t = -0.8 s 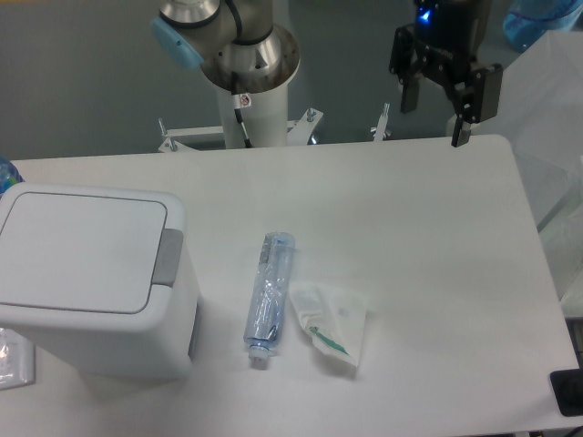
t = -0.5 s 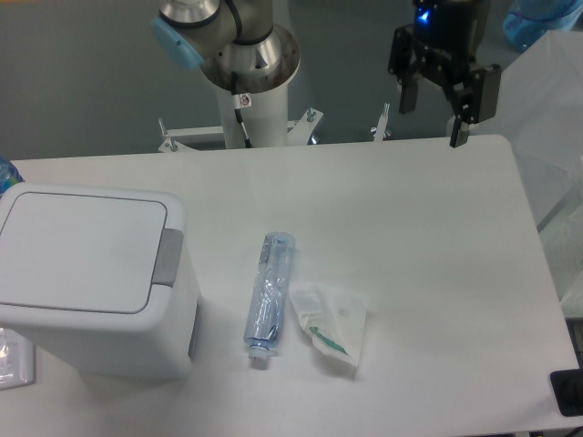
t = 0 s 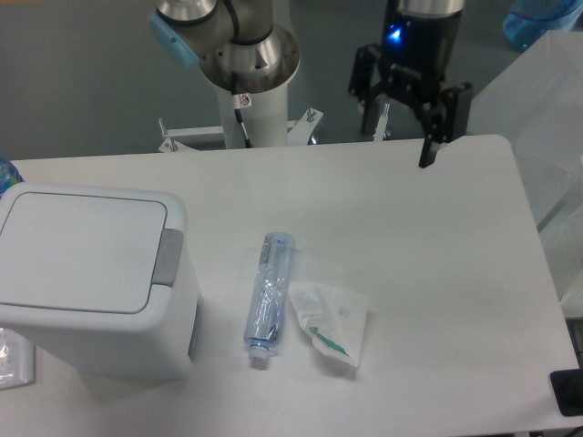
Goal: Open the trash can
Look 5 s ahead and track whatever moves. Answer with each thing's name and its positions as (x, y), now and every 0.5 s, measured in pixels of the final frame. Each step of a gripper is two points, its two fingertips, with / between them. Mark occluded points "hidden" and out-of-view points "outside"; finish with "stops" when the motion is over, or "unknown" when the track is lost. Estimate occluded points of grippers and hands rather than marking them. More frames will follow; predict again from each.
white trash can lid: (80, 252) (80, 252) (80, 252) (80, 252) (80, 252) (80, 252) (80, 252) (80, 252) (50, 240) (9, 223) (9, 223)
gripper: (428, 160)/(373, 130) (370, 207)/(305, 182) (289, 240)/(217, 225) (264, 247)/(190, 238) (247, 264)/(175, 252) (250, 273)/(179, 262) (249, 275)/(178, 264) (247, 279)/(177, 268) (247, 280)/(177, 269) (248, 282)/(179, 272) (276, 275)/(199, 261)

